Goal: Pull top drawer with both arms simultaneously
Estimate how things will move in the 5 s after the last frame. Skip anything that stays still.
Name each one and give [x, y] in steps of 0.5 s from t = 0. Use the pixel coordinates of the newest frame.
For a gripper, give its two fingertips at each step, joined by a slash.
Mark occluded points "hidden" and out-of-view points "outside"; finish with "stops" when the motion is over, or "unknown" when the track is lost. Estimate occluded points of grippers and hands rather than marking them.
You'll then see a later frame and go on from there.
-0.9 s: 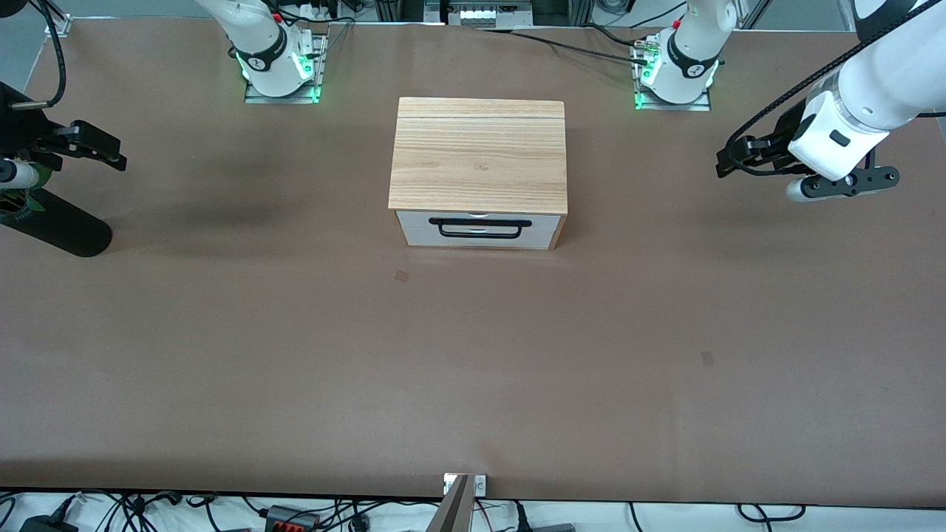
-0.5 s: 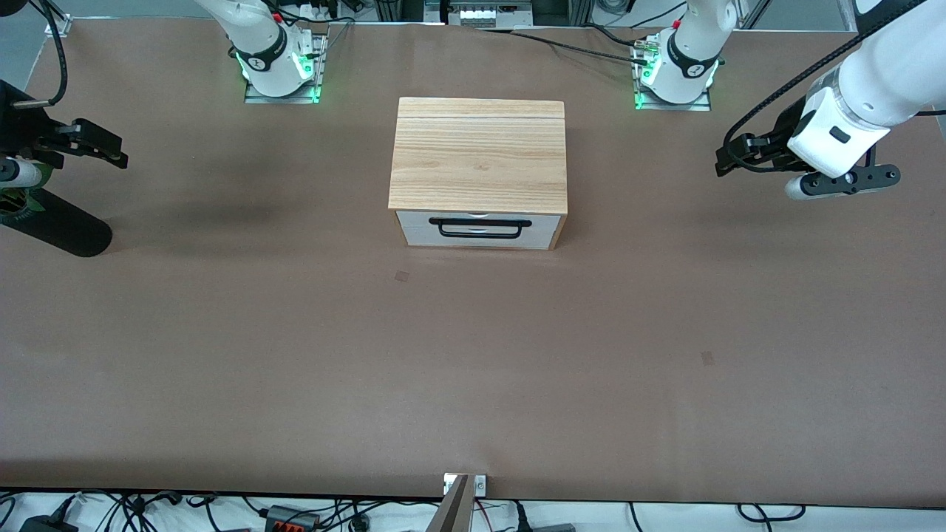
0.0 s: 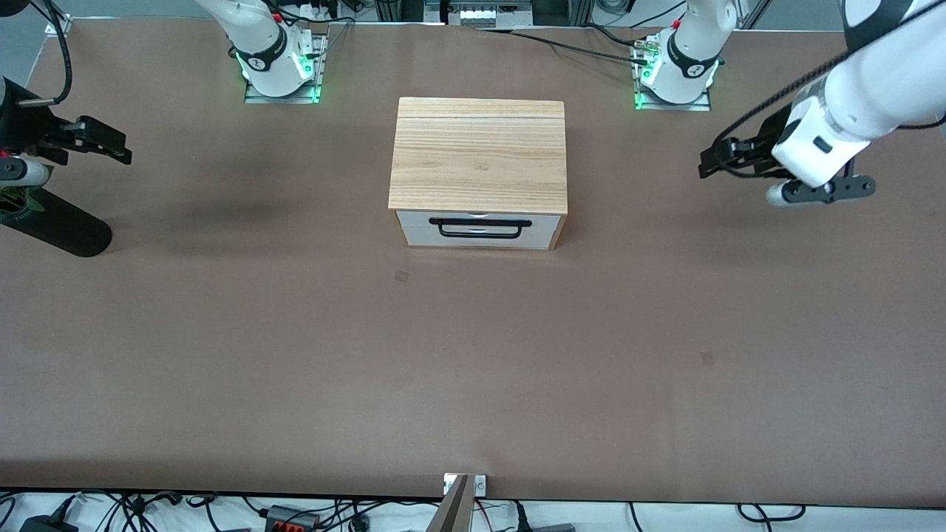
robot's left gripper: [700, 174]/[750, 170] [659, 198]/[700, 197] [629, 226]/[655, 233] [580, 251]/[582, 261] [527, 246]/[531, 258] [522, 246]/[521, 255] [512, 234]/[510, 242] [508, 229]/[507, 233] stops
robot's right gripper: [69, 159]/[127, 158] [88, 159]/[143, 157] [229, 202]/[261, 196] [331, 227]/[347, 219] [393, 234]/[397, 226] [422, 238]/[424, 226] [443, 236]/[448, 223] [449, 232]/[453, 221] [453, 230]/[455, 226] stops

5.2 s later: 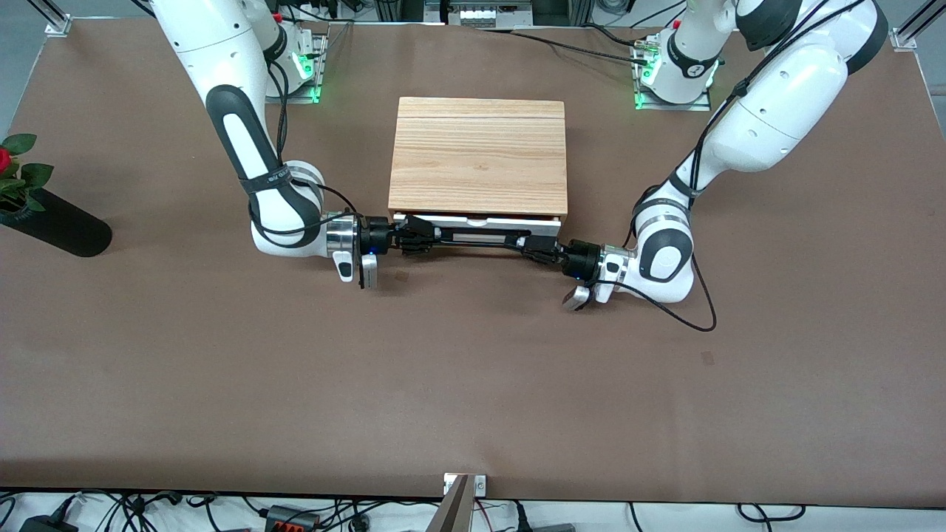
white-fronted wooden drawer with black handle: [479, 185] [479, 203] [480, 212] [480, 221] stops
robot's left gripper: [504, 240]/[503, 243] [506, 259]/[505, 261] [509, 276]/[508, 279] [511, 279]/[509, 285] [522, 286]/[519, 301] [542, 296]/[542, 321] [585, 303]/[598, 333] [638, 278]/[660, 312] [697, 255]/[739, 285] [746, 223]/[803, 229] [720, 193]/[776, 194]
robot's right gripper: [452, 238]/[453, 234] [453, 258]/[455, 254] [456, 275]/[457, 272] [454, 278]/[456, 275] [451, 288]/[458, 278] [429, 301]/[440, 286] [358, 309]/[382, 292] [230, 286]/[265, 268] [94, 204]/[143, 186] [49, 169]/[107, 151] [66, 177]/[123, 166]

